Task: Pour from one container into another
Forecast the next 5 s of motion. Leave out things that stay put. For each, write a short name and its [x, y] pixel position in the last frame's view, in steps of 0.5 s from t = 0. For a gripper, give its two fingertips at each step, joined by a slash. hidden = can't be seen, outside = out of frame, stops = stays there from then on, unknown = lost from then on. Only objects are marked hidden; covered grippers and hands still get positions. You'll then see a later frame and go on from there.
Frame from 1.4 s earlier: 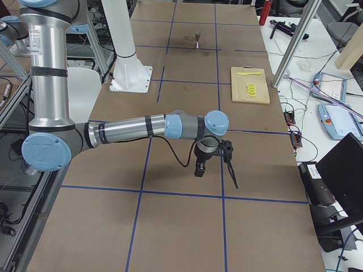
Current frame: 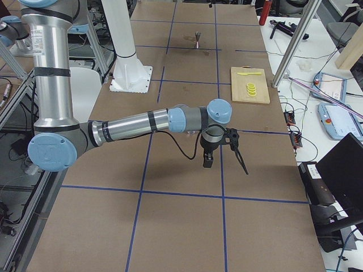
robot's left gripper: [212, 9]/[209, 12] [208, 23]/[205, 27] [200, 29]/[200, 34] [194, 32]/[195, 36] [192, 33]/[193, 38] [193, 37]/[193, 43] [193, 41]/[193, 47] [194, 43]/[195, 49] [197, 41]/[198, 47] [198, 43]/[199, 47] [200, 43]/[200, 44]

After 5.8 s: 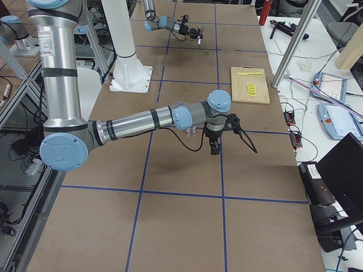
steel jigger: [200, 35] [199, 38] [199, 40] [199, 43] stops
robot's left gripper: [201, 40]/[201, 41] [201, 43]/[201, 44] [201, 46]/[201, 47] stops
robot's right gripper: [208, 137]/[212, 154] [203, 112]/[207, 126] [191, 98]/[194, 111] [189, 100]/[188, 112] [188, 113]/[186, 125] [186, 116]/[184, 128] [185, 120]/[184, 131] [186, 121]/[184, 132] [189, 123]/[187, 134] [190, 125]/[188, 136] [192, 125]/[190, 135]

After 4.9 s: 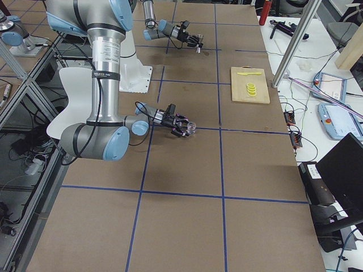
steel jigger: [199, 44] [199, 44] [199, 44] [198, 48] [197, 53] [196, 57] [195, 61] [193, 63] stops
small clear glass cup: [191, 128] [192, 126] [192, 125] [193, 112] [194, 96] [195, 81] [195, 69] [193, 60] [193, 58] stops
robot's left gripper: [201, 49]/[201, 50] [201, 48]/[201, 50] [201, 48]/[201, 50] [201, 49]/[201, 50] [200, 52]/[199, 53] [199, 62]/[198, 63] [196, 67]/[194, 68] [196, 69]/[194, 70] stops
robot's right gripper: [192, 125]/[190, 135] [193, 126]/[191, 136] [194, 126]/[193, 132] [195, 116]/[196, 122] [198, 94]/[200, 100] [198, 81]/[200, 85] [195, 71]/[198, 75] [193, 64]/[196, 68] [192, 60]/[195, 63] [193, 60]/[195, 62] [194, 59]/[198, 60]

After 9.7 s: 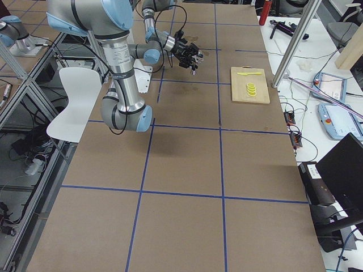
steel jigger: [194, 65] [194, 65] [194, 64] [196, 58] [198, 49] [199, 38] [199, 31] [196, 28] [194, 26] [193, 28] [192, 29]
small clear glass cup: [199, 57] [199, 55] [199, 53] [199, 51] [199, 54] [199, 59] [199, 64] stops
robot's left gripper: [196, 71]/[194, 73] [196, 71]/[194, 73] [196, 71]/[194, 72] [199, 66]/[197, 68] [202, 54]/[200, 55] [202, 42]/[201, 44] [201, 31]/[201, 33] [199, 27]/[199, 28] [195, 31]/[195, 32] [194, 32]/[193, 33] [193, 33]/[192, 35]
robot's right gripper: [199, 62]/[203, 58] [199, 60]/[203, 56] [199, 58]/[203, 55] [199, 54]/[202, 54] [198, 55]/[201, 58] [198, 62]/[200, 67] [199, 68]/[199, 73] stops

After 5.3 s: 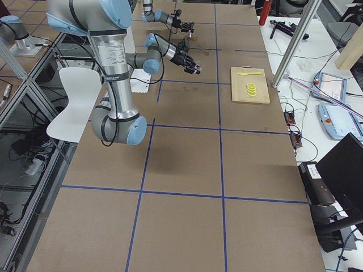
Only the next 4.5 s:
robot's left gripper: [192, 34]/[192, 36] [192, 35]/[191, 37] [191, 36]/[191, 37] [191, 37]/[190, 38] [191, 36]/[190, 38] [190, 34]/[188, 39] [189, 31]/[187, 35] [187, 31]/[183, 34] [185, 28]/[180, 32] [182, 24]/[177, 27]

